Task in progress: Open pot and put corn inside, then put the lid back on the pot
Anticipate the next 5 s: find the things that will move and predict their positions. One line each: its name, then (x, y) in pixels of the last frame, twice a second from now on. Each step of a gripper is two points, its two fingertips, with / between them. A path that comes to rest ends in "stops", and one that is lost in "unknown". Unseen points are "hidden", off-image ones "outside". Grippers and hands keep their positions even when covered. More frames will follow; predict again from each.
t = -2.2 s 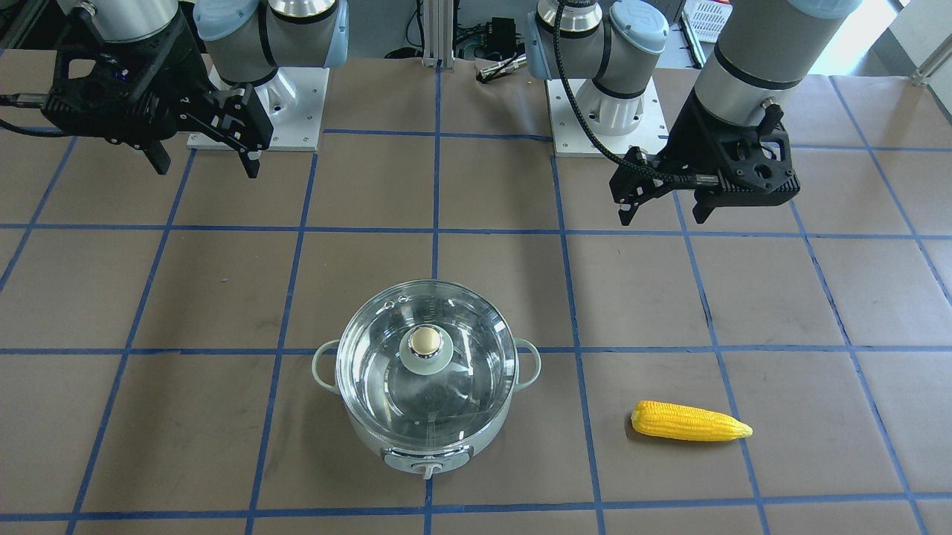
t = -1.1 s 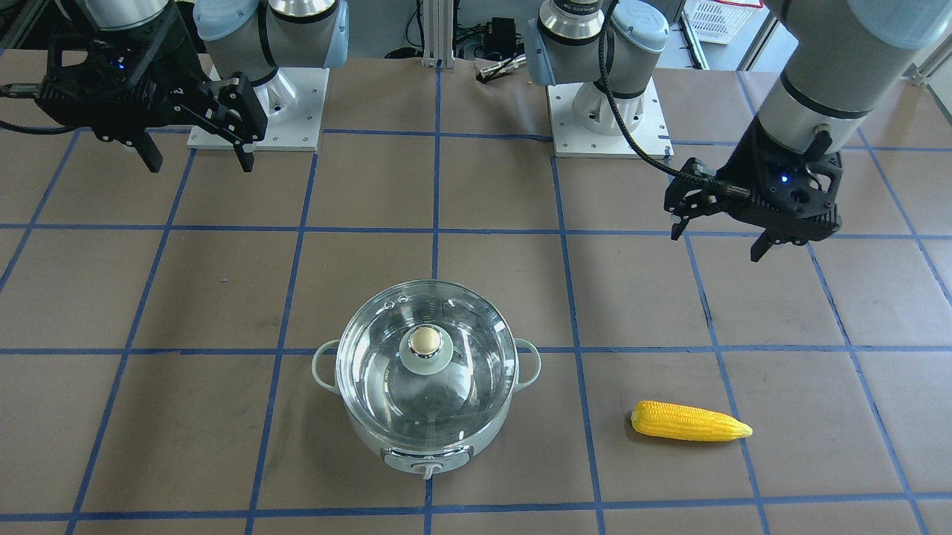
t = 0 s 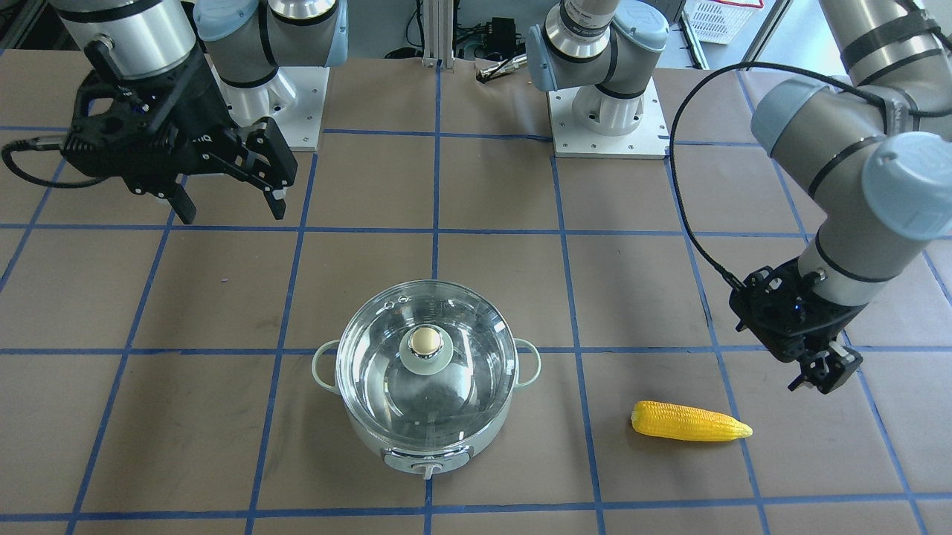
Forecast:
glass pot lid: (425, 361) (425, 361) (425, 361) (425, 361) (425, 361) (425, 361) (425, 361) (423, 356) (398, 341) (340, 307) (252, 256)
yellow corn cob: (689, 422) (689, 422) (689, 422) (689, 422) (690, 421) (710, 401) (727, 382) (720, 365) (715, 359) (694, 353) (644, 342)
robot's left gripper: (792, 383)/(743, 330) (741, 431)/(712, 374) (713, 439)/(693, 382) (703, 445)/(686, 389) (700, 445)/(685, 393) (721, 426)/(712, 400) (732, 394)/(724, 370) (721, 375)/(715, 352) (719, 373)/(712, 350) (716, 372)/(710, 349) (667, 363)/(662, 340)
robot's right gripper: (281, 220)/(197, 223) (391, 306)/(316, 306) (453, 352)/(386, 350) (452, 361)/(389, 359) (450, 362)/(393, 360) (446, 363)/(398, 361) (441, 363)/(406, 362) (439, 362)/(404, 361) (432, 346)/(395, 345) (351, 298)/(310, 296) (269, 243)/(225, 242)

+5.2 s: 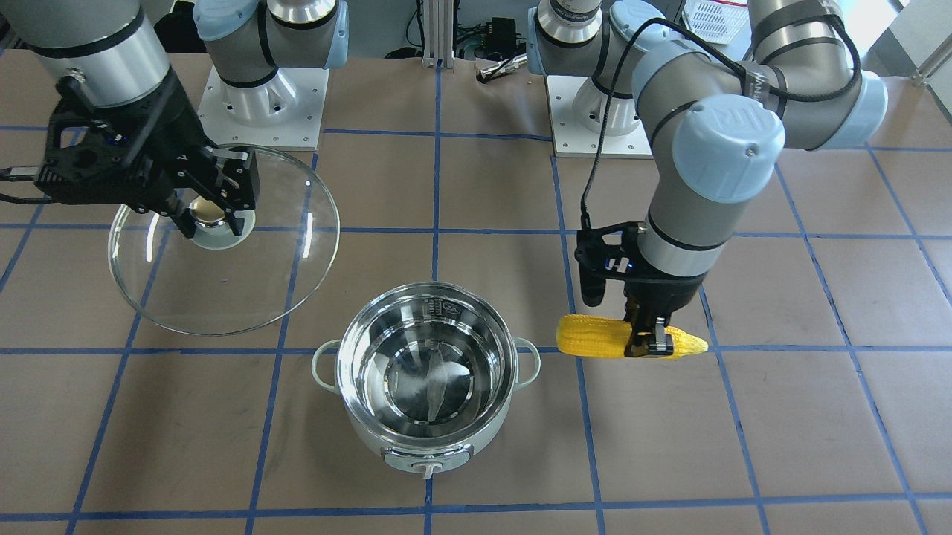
glass pot lid: (225, 241) (196, 234) (168, 227) (169, 227) (170, 227) (171, 227) (171, 227) (186, 232) (279, 270) (361, 302) (388, 321)
yellow corn cob: (629, 339) (544, 326) (462, 314) (449, 338) (436, 362) (424, 383) stops
robot's left gripper: (636, 355)/(632, 332) (531, 324)/(530, 302) (464, 331)/(464, 310) (442, 372)/(440, 350) (441, 377)/(438, 356) (444, 382)/(434, 330) (466, 354)/(446, 297) (577, 313)/(521, 263) (728, 297)/(651, 268) (776, 266)/(703, 261) (771, 251)/(702, 257)
robot's right gripper: (241, 232)/(197, 233) (183, 219)/(138, 222) (180, 218)/(136, 221) (183, 218)/(138, 221) (183, 218)/(138, 221) (183, 218)/(139, 220) (183, 218)/(139, 221) (189, 219)/(144, 222) (257, 251)/(213, 254) (389, 294)/(348, 296) (436, 326)/(399, 326)

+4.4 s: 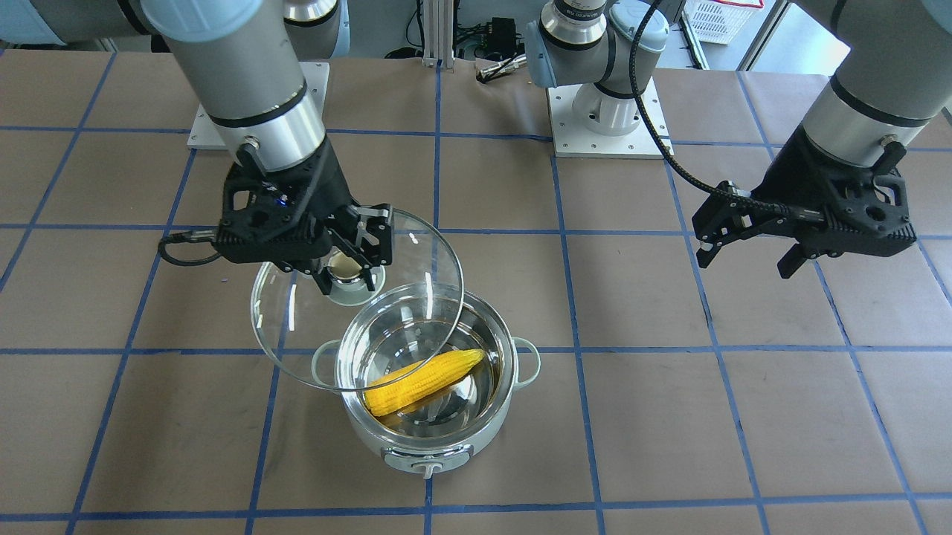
glass pot lid: (357, 299) (383, 318) (410, 337) (428, 352) (428, 355) (428, 358) stops
robot's left gripper: (776, 272)/(702, 263) (773, 252)/(704, 256) (735, 249)/(666, 256) (721, 242)/(651, 247) stops
robot's right gripper: (373, 289)/(332, 291) (433, 321)/(396, 322) (443, 348)/(408, 348) (446, 354)/(411, 354) (447, 355)/(411, 356) (446, 357)/(411, 358) (446, 361)/(411, 362) (444, 363)/(409, 363) (437, 364)/(402, 363) (434, 364)/(399, 364) (450, 358)/(383, 356)

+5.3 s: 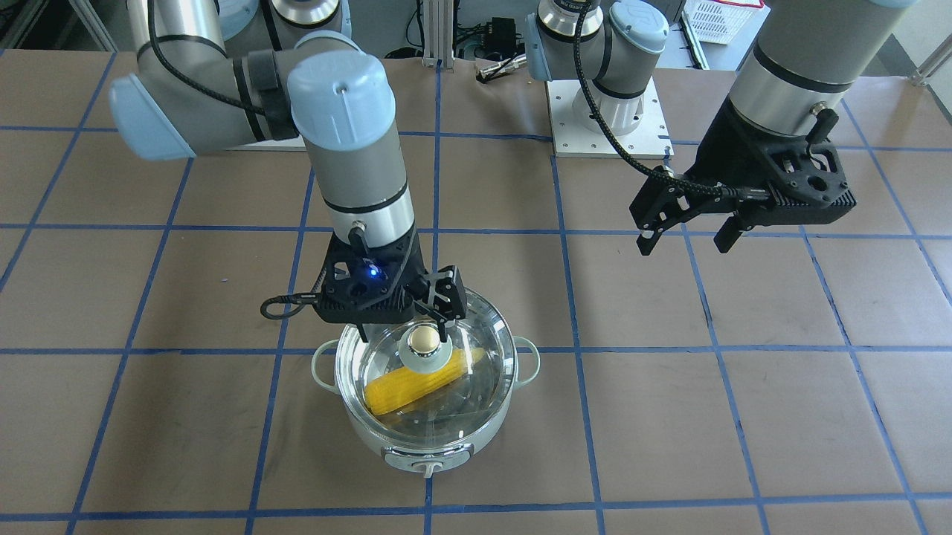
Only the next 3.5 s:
robot's left gripper: (715, 248)/(644, 251) (711, 248)/(641, 250) (712, 246)/(641, 248) (715, 237)/(644, 239) (722, 209)/(650, 212) (721, 197)/(649, 201) stops
robot's right gripper: (442, 343)/(371, 342) (364, 247)/(287, 243) (264, 182)/(184, 178) (229, 183)/(149, 177) stops

